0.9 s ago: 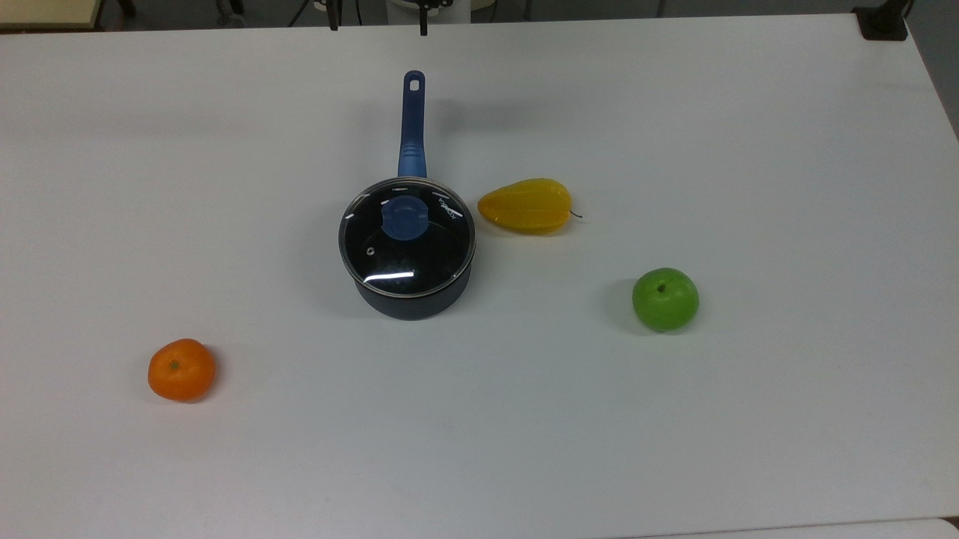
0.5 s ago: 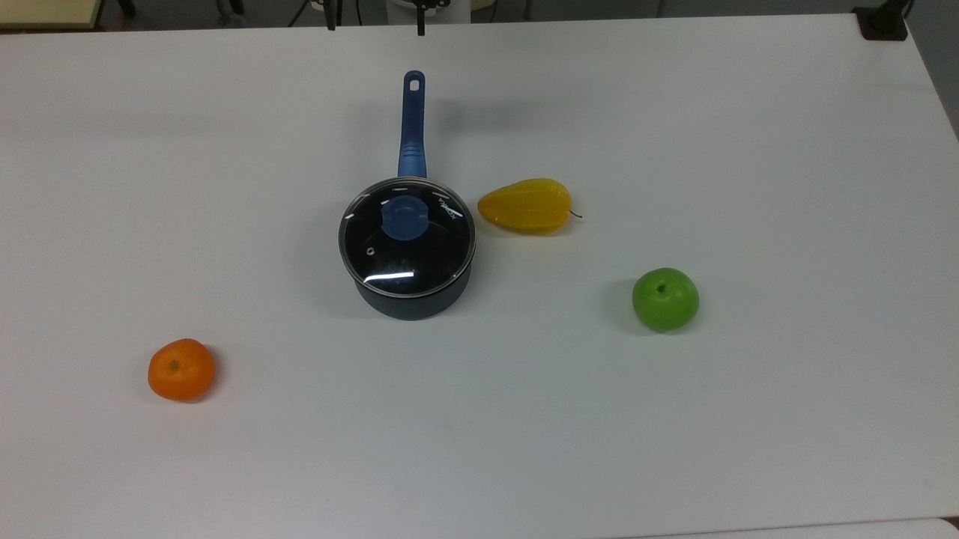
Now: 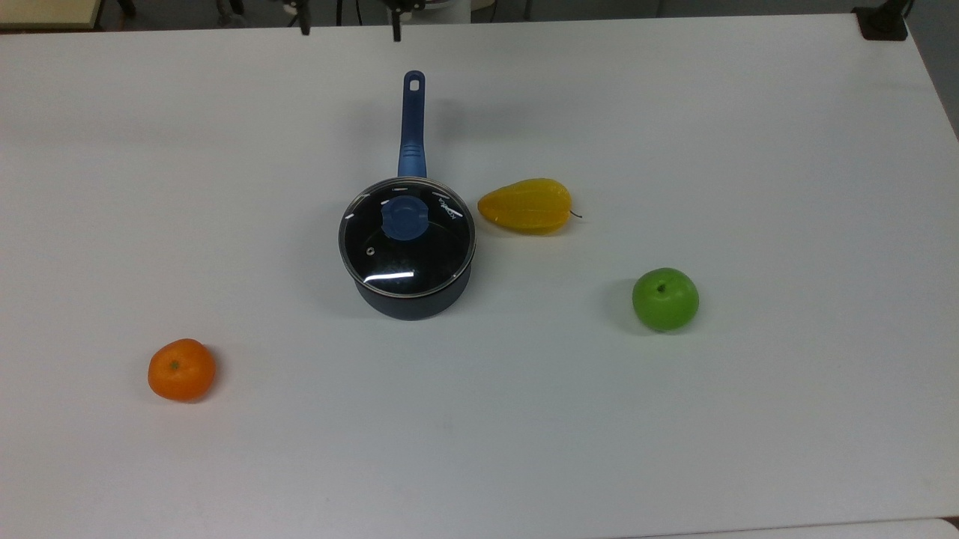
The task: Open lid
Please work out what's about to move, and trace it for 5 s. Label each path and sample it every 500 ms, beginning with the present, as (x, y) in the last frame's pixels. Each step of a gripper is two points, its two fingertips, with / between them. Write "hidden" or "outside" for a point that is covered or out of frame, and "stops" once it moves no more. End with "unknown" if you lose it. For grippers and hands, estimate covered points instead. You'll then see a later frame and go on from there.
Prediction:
glass lid with blue knob: (406, 237) (406, 237) (406, 237) (406, 237) (406, 237) (408, 237) (409, 233) (366, 194) (279, 166) (275, 184) (282, 199)
gripper: (308, 30)/(391, 35) (291, 129)/(371, 133) (355, 196)/(430, 195) (362, 207)/(435, 205) (369, 218)/(434, 217) (383, 221)/(432, 219) (386, 219)/(432, 218) (350, 171)/(399, 171) (235, 134)/(282, 138) (251, 164)/(293, 168) (257, 184)/(299, 187)

